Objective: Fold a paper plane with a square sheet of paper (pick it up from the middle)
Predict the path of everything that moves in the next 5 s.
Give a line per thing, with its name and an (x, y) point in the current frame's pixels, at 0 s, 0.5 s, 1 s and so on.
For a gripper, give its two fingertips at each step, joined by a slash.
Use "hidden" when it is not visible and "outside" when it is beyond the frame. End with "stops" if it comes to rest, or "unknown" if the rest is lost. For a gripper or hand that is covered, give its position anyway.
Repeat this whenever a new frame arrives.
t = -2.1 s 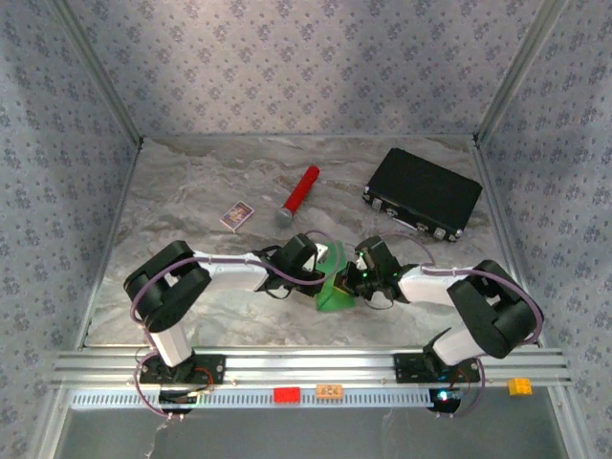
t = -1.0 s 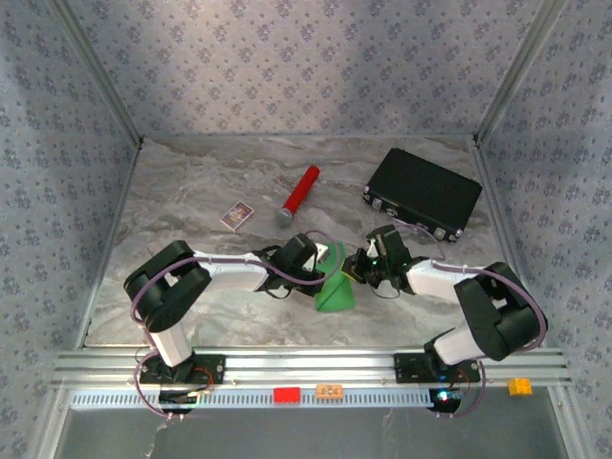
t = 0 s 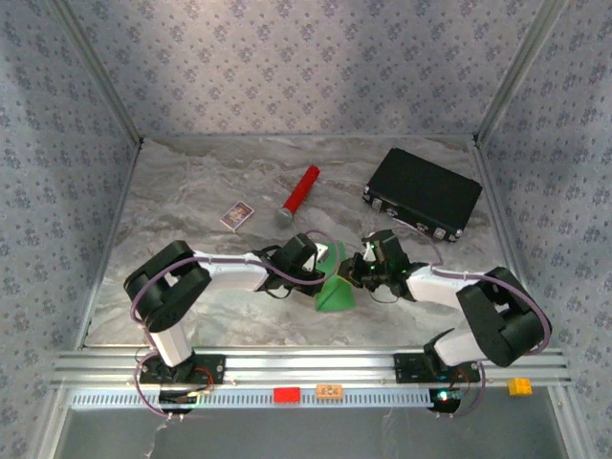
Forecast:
robot's left gripper: (321, 284)/(321, 284) (321, 284)/(321, 284) (321, 285)/(321, 285) (321, 285)/(321, 285) (321, 285)/(321, 285) (321, 285)/(321, 285) (317, 283)/(322, 285) (331, 280)/(331, 280) (336, 285)/(336, 285) (327, 290)/(327, 290) (329, 295)/(329, 295)

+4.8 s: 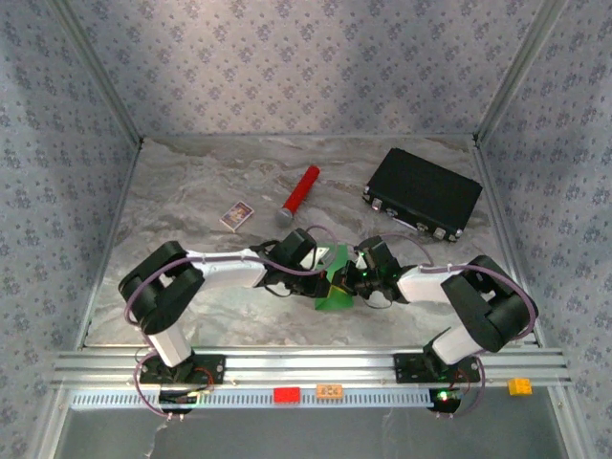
robot's left gripper: (329, 294)/(329, 294) (330, 296)/(330, 296) (328, 300)/(328, 300) (327, 302)/(327, 302) (323, 307)/(323, 307) (317, 314)/(317, 314) (324, 302)/(324, 302) stops
robot's right gripper: (332, 282)/(333, 283) (332, 282)/(333, 283) (332, 282)/(333, 283) (332, 282)/(334, 283) (333, 282)/(334, 283) (333, 283)/(334, 284) (333, 283)/(334, 283) (333, 282)/(334, 283) (330, 285)/(332, 286) (342, 279)/(343, 280) (350, 266)/(352, 267)

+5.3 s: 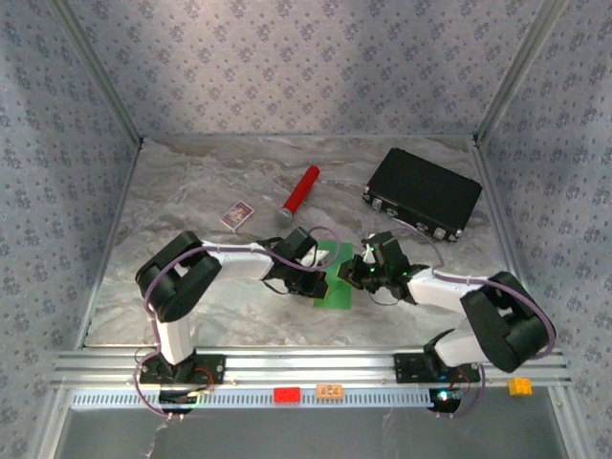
robot's left gripper: (325, 296)/(325, 296) (326, 294)/(326, 294) (326, 294)/(326, 294) (330, 290)/(330, 290) (335, 287)/(335, 287) (326, 293)/(326, 293) (318, 298)/(318, 298) (312, 303)/(312, 303) (324, 290)/(324, 290) stops

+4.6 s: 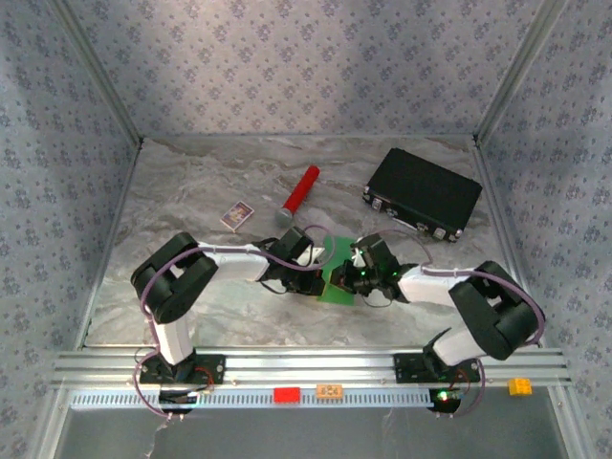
robot's left gripper: (323, 293)/(323, 293) (323, 293)/(323, 293) (323, 293)/(323, 293) (325, 290)/(327, 291) (329, 277)/(330, 277) (327, 284)/(327, 284) stops
robot's right gripper: (330, 280)/(332, 281) (339, 277)/(340, 278) (359, 265)/(360, 266) (358, 275)/(362, 278) (353, 283)/(359, 287) (347, 291)/(358, 298) (343, 295)/(354, 301) (340, 280)/(350, 287) (342, 272)/(350, 278) stops

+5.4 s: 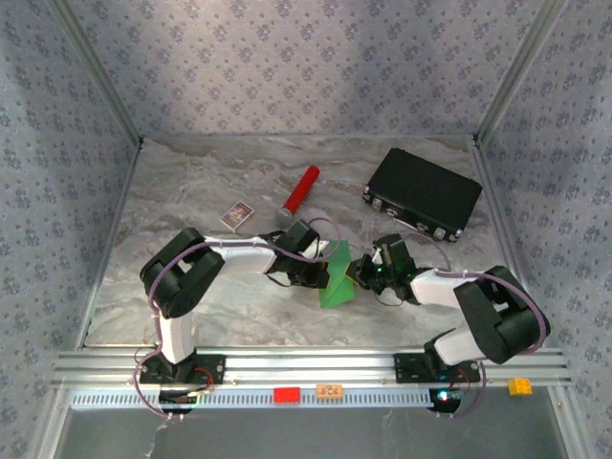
green folded paper: (336, 273) (340, 273) (362, 263) (365, 263) (343, 266) (325, 274) stops
robot's left gripper: (327, 286)/(327, 286) (319, 277)/(323, 278) (273, 255)/(292, 255) (230, 255)/(262, 249) (204, 260)/(236, 247) (213, 265)/(246, 255) (253, 271)/(279, 267) (288, 274)/(303, 272) (295, 278)/(308, 275) (303, 281)/(311, 278) (304, 281)/(311, 279)
robot's right gripper: (346, 272)/(348, 273) (352, 271)/(353, 271) (366, 257)/(367, 258) (373, 251)/(374, 250) (334, 264)/(335, 263) (301, 272)/(315, 268) (340, 274)/(346, 276) (338, 276)/(340, 277) stops

